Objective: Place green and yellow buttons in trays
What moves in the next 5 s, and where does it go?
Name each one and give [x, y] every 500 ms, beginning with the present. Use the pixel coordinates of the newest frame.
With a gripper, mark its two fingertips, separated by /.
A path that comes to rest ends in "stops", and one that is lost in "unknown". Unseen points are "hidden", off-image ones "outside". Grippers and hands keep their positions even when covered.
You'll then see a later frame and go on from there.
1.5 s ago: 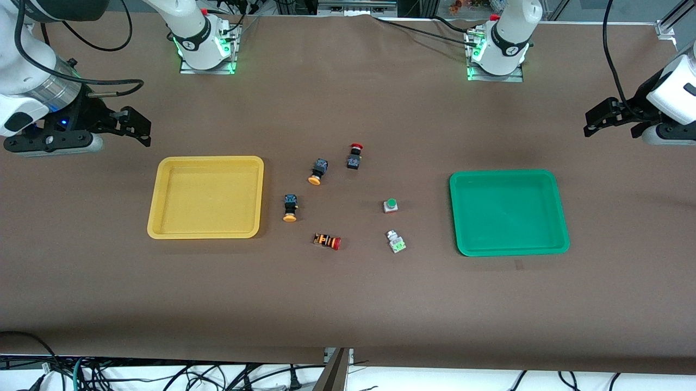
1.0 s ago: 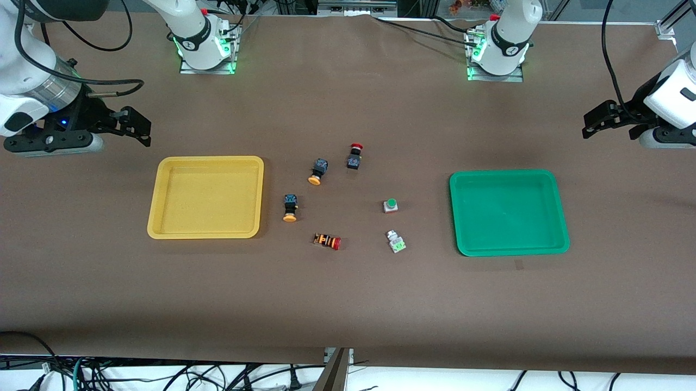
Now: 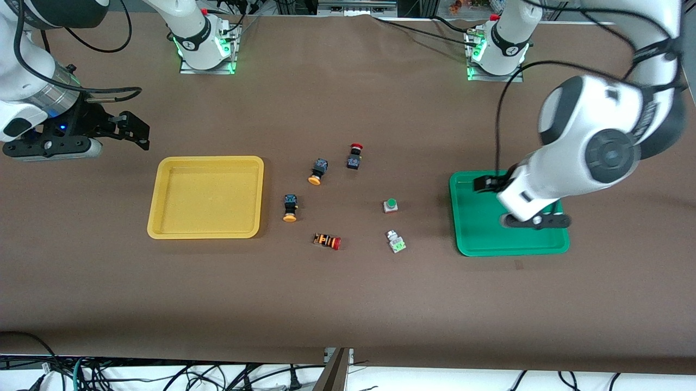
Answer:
yellow button with black body: [290, 207] [290, 207] [290, 207] [290, 207] [290, 207] [290, 207] hidden hidden [239, 208] [194, 201] [192, 195]
small green-capped button: [390, 205] hidden hidden hidden hidden hidden hidden hidden [489, 218] hidden [489, 218]
robot's left gripper: [481, 188]/[518, 188] [402, 211]/[435, 207] [376, 206]/[405, 202] [374, 205]/[402, 201] [380, 205]/[397, 203] [385, 208]/[397, 206] [464, 213]/[478, 216] [494, 215]/[506, 222] [488, 219]/[514, 238] [447, 225]/[481, 227] [400, 248]/[426, 236]
robot's right gripper: [103, 150]/[146, 147] [104, 150]/[147, 147] [104, 150]/[147, 147] [103, 151]/[146, 148] [144, 170]/[183, 165] [239, 202]/[271, 200] [272, 208]/[300, 209] [284, 206]/[302, 207] [238, 206]/[251, 205] [189, 197]/[202, 195] [195, 193]/[219, 189]

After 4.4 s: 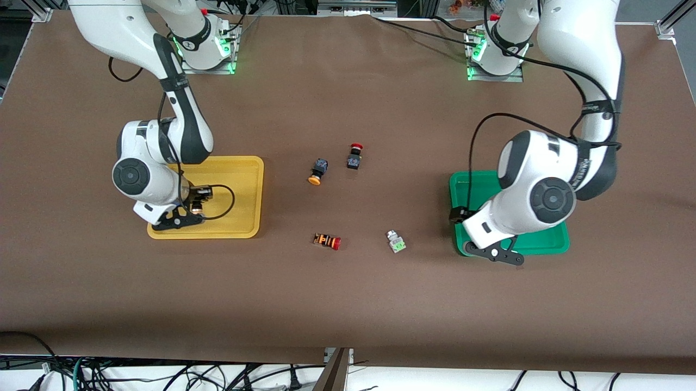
yellow button with black body: [318, 172] [318, 172] [318, 172] [318, 172] [318, 172] [254, 183] [225, 187] [231, 187] stops
white and green button: [396, 241] [396, 241] hidden hidden hidden [523, 235] [512, 222] stops
robot's left gripper: [456, 221]/[490, 229] [411, 246]/[440, 237] [385, 244]/[409, 232] [386, 238]/[397, 234] [420, 241]/[430, 238] [513, 229]/[523, 230] [501, 210]/[519, 212] [505, 211]/[537, 217] [553, 180]/[592, 187] [586, 153]/[633, 160] [574, 138]/[619, 143]
robot's right gripper: [192, 200]/[205, 198] [188, 194]/[208, 191] [247, 181]/[274, 181] [303, 166]/[327, 171] [313, 170]/[327, 173] [268, 179]/[280, 180] [225, 184]/[239, 184] [215, 187]/[244, 186] [181, 169]/[215, 166] [134, 141]/[173, 137] [114, 140]/[153, 136]

